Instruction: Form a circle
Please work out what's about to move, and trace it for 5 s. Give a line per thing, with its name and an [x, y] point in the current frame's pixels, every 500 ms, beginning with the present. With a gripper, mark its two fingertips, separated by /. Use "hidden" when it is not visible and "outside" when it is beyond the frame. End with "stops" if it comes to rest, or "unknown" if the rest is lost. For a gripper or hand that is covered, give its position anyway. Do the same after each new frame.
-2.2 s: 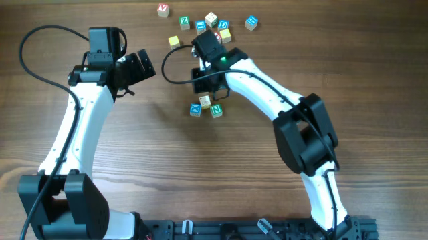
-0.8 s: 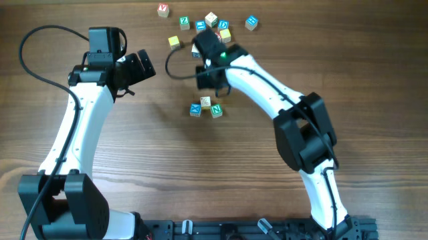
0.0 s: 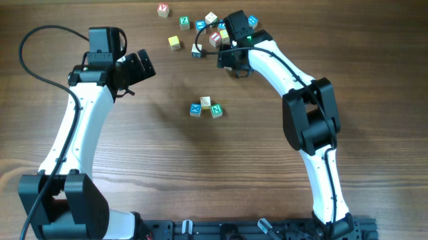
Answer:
robot's right gripper: [222, 61]/[241, 63] [228, 60]/[239, 62] [232, 59]/[240, 59] [230, 58]/[242, 59] [231, 54]/[241, 55] [232, 55]/[242, 56] [226, 58]/[244, 58] [223, 63]/[233, 59] [220, 63]/[234, 58] [223, 63]/[234, 59] [223, 63]/[233, 60]

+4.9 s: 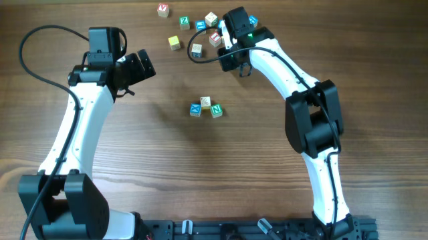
robot's right gripper: [224, 63]/[233, 60] [223, 61]/[233, 58] [223, 62]/[234, 59] [224, 64]/[233, 61] [230, 57]/[238, 55] [216, 99]/[225, 98] [197, 132]/[206, 132] [202, 127]/[211, 128] stops

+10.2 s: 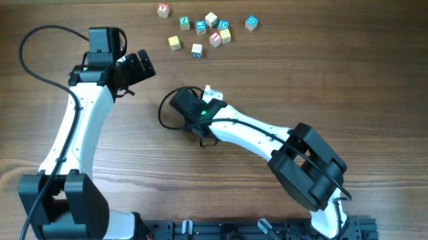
robot's right gripper: [198, 123]/[208, 125] [195, 122]/[212, 126] [206, 94]/[207, 95] [217, 119]/[218, 119] [211, 136]/[211, 136] [212, 128]/[212, 128] [209, 126]/[210, 126] [210, 125]/[210, 126] [225, 105]/[225, 105] [256, 59]/[256, 59] [235, 26]/[236, 25]

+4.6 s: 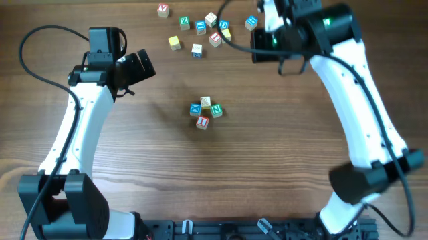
yellow block: [225, 35] [225, 35] hidden hidden hidden hidden hidden [220, 41] hidden [225, 55] [226, 58]
robot's right gripper: [255, 49]/[255, 48] [230, 21]/[230, 21] [214, 30]/[230, 25] [215, 35]/[231, 29] [208, 43]/[224, 38] [214, 45]/[228, 40] [218, 19]/[218, 19] [216, 27]/[216, 27] [216, 29]/[216, 29] [217, 34]/[217, 34] [222, 44]/[229, 42]

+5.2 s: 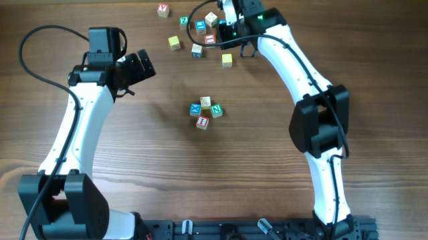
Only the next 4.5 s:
yellow block: [227, 60] hidden hidden hidden hidden hidden hidden hidden hidden [233, 124]
robot's right gripper: [217, 40]/[231, 36] [219, 61]/[235, 57] [221, 57]/[236, 53] [220, 58]/[235, 54] [224, 57]/[235, 54] [227, 59]/[237, 56] [227, 56]/[235, 54] [228, 59]/[236, 56] [235, 57]/[242, 54] [238, 88]/[246, 85]

